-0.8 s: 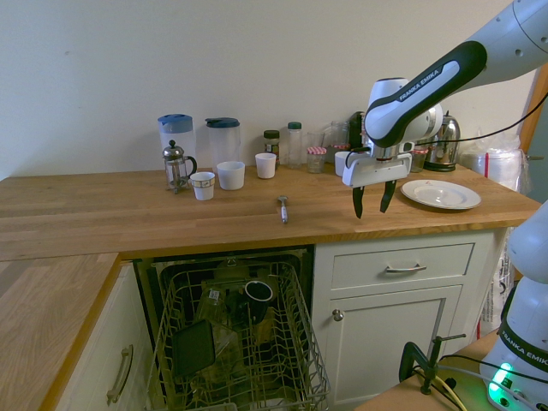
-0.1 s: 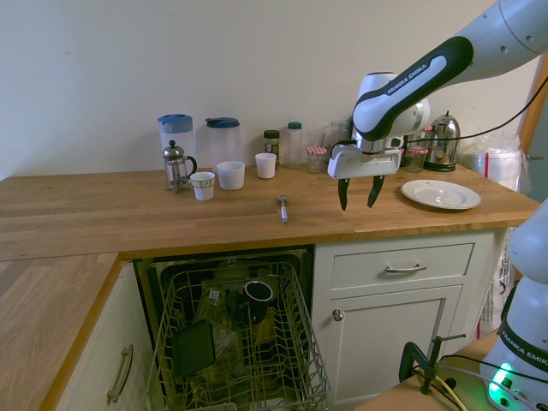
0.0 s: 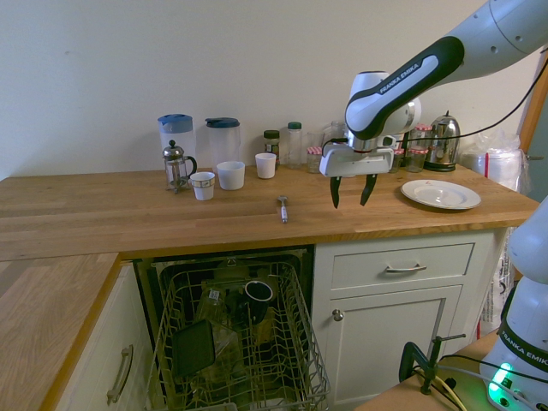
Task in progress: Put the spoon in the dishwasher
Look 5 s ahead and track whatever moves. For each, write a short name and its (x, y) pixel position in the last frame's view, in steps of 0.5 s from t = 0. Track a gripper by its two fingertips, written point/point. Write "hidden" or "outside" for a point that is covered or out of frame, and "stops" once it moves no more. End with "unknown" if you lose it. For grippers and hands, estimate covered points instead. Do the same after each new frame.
spoon with white handle: (283, 209) (283, 209) (283, 209) (283, 209) (283, 209) (283, 209) (284, 210) (290, 212) (299, 222) (303, 242) (293, 291)
robot gripper: (336, 208)/(362, 205) (300, 200)/(327, 200) (282, 198)/(308, 198) (273, 206)/(299, 206) (272, 208)/(295, 208) (275, 207)/(291, 207) (281, 207)/(287, 207) (288, 209)/(292, 209) (296, 216)/(300, 216) (298, 234)/(302, 234) (288, 281)/(292, 281)

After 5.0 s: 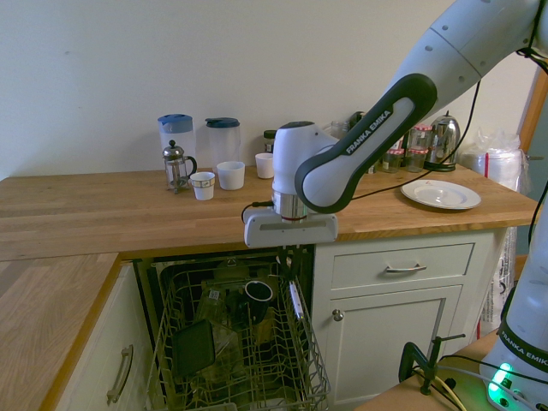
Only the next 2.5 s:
spoon with white handle: (293, 291) (292, 314) (283, 342) (277, 360) (277, 365) (277, 366)
robot gripper: (288, 281)/(292, 281) (287, 303)/(291, 303) (278, 330)/(283, 329) (274, 346)/(278, 345) (274, 351)/(278, 350) (274, 353)/(278, 352)

